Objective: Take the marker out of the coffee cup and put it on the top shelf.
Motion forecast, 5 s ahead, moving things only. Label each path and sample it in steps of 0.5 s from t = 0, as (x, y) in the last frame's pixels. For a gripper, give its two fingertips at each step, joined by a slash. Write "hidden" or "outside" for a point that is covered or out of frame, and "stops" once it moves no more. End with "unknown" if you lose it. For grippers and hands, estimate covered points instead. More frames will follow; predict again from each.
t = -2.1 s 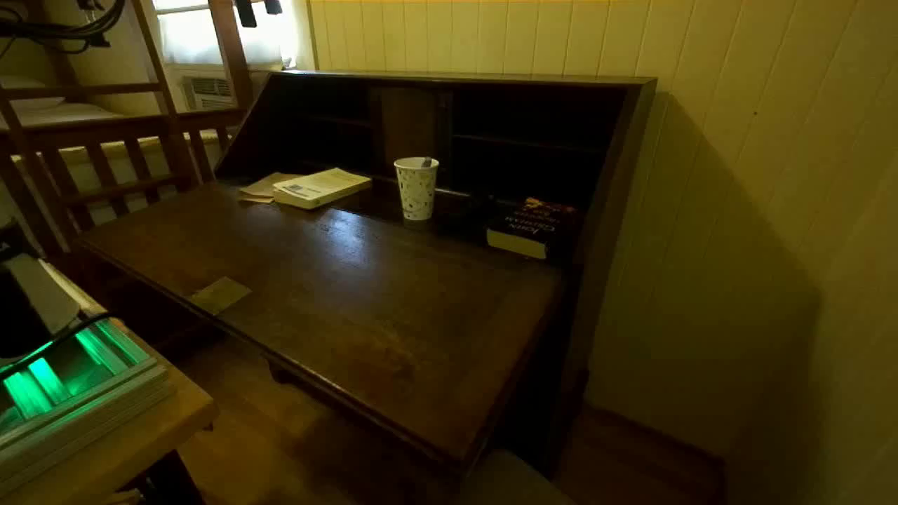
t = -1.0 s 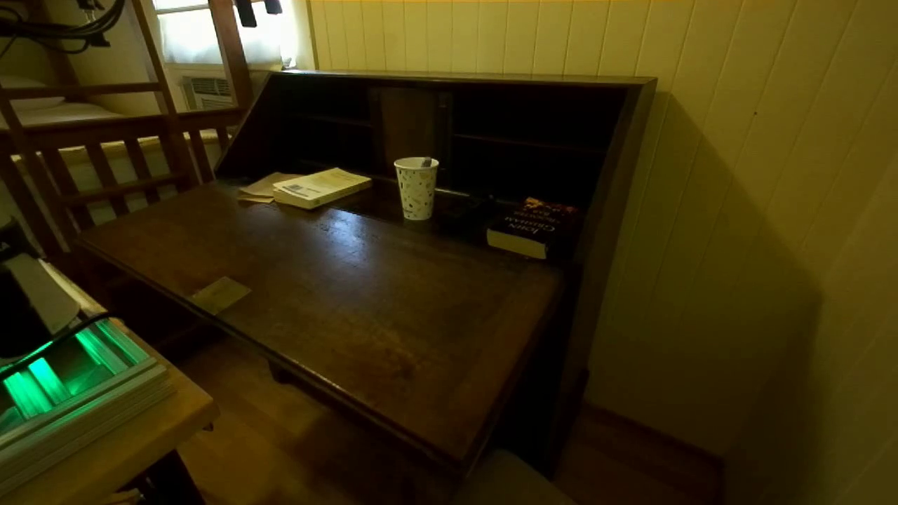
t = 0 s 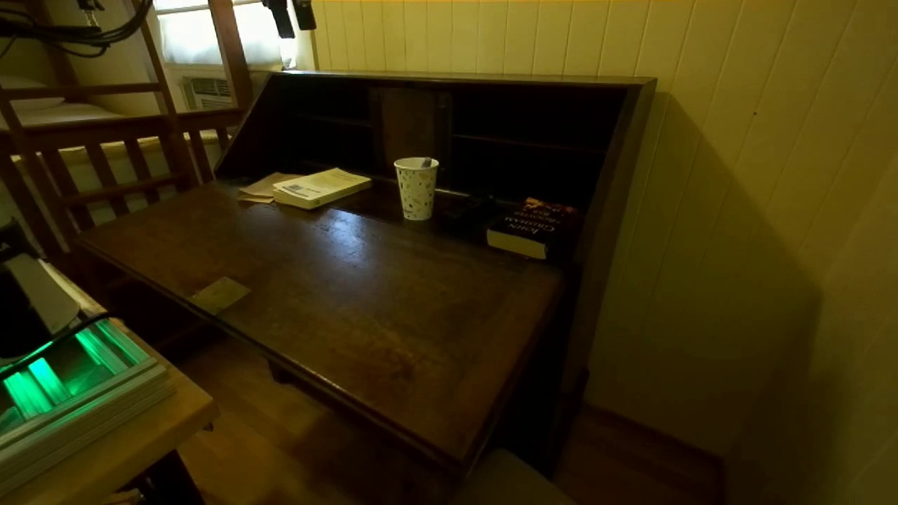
gripper: (309, 28)/(291, 37) (357, 64)/(340, 65) (361, 73)/(343, 73) (371, 97)/(356, 93) (389, 135)/(376, 122) (405, 150)/(390, 131) (431, 150)/(413, 132) (432, 156)/(414, 139) (431, 159)/(419, 147) stops

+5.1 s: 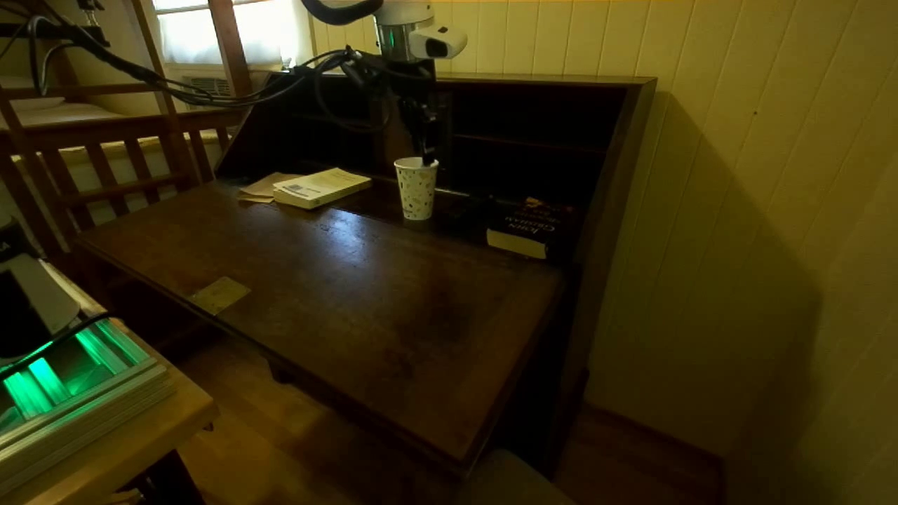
grey marker: (420, 187) (420, 187) (420, 187) (423, 184) (427, 170) (434, 138) (440, 124) (447, 111) (457, 101) (471, 100) (473, 98)
gripper: (428, 161)/(418, 151) (430, 161)/(421, 152) (428, 163)/(423, 157) (430, 158)/(427, 155) (435, 147)/(431, 144) (439, 111)/(435, 108) (437, 77)/(433, 75) (442, 75)/(437, 74) (452, 83)/(447, 85) (469, 84)/(463, 88) (464, 83)/(459, 87)

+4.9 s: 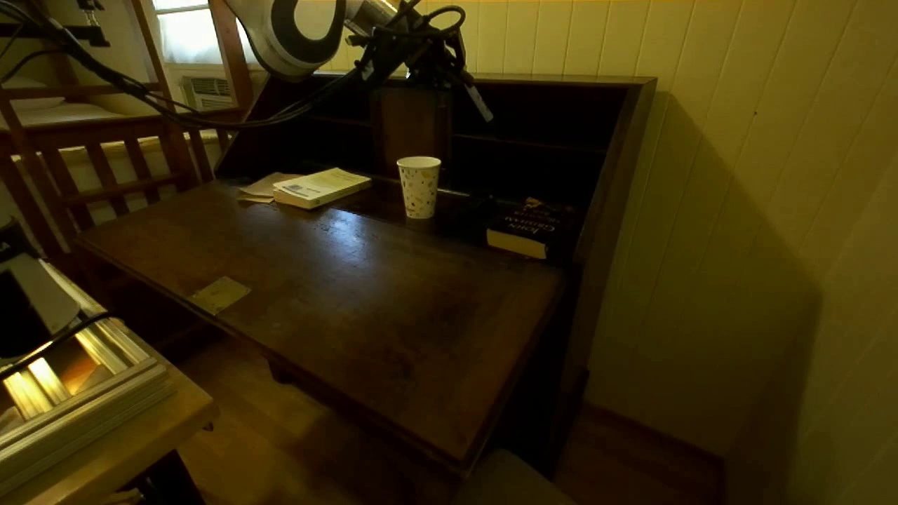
grey marker: (476, 98) (469, 98) (468, 97) (464, 96) (460, 100) (463, 102) (465, 105) (468, 109) (474, 116) (480, 119) (484, 122)
gripper: (469, 82)/(463, 86) (461, 84)/(456, 89) (461, 84)/(456, 89) (455, 83)/(451, 88) (452, 88)/(448, 92) (456, 90)/(451, 95) (459, 93)/(454, 97) (462, 101)/(458, 105) (469, 110)/(464, 114) (474, 113)/(469, 117) (479, 117)/(474, 121)

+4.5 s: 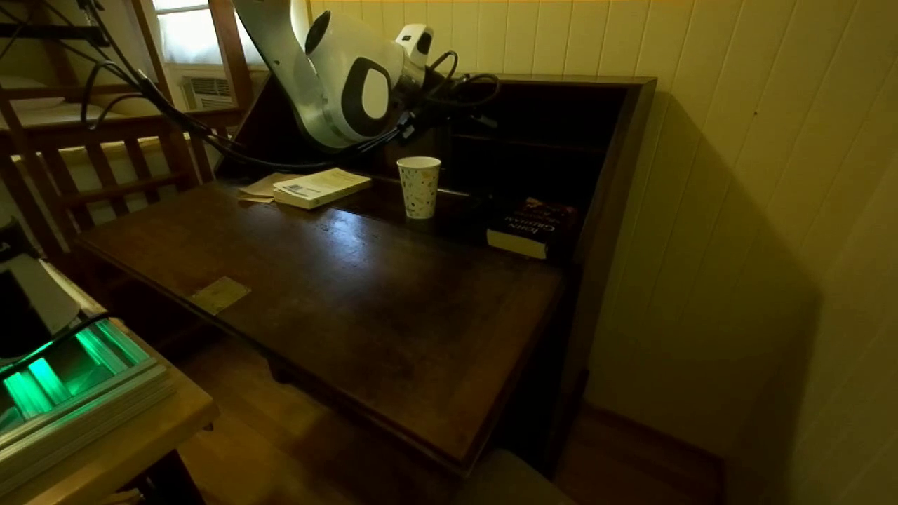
gripper: (474, 113)/(469, 117) (479, 117)/(474, 120) (482, 122)/(476, 125) (485, 122)/(476, 126) (492, 113)/(468, 127) (493, 107)/(464, 124) (493, 108)/(463, 121) (488, 102)/(458, 113) (477, 97)/(447, 106) (470, 95)/(440, 102) (453, 101)/(423, 105)

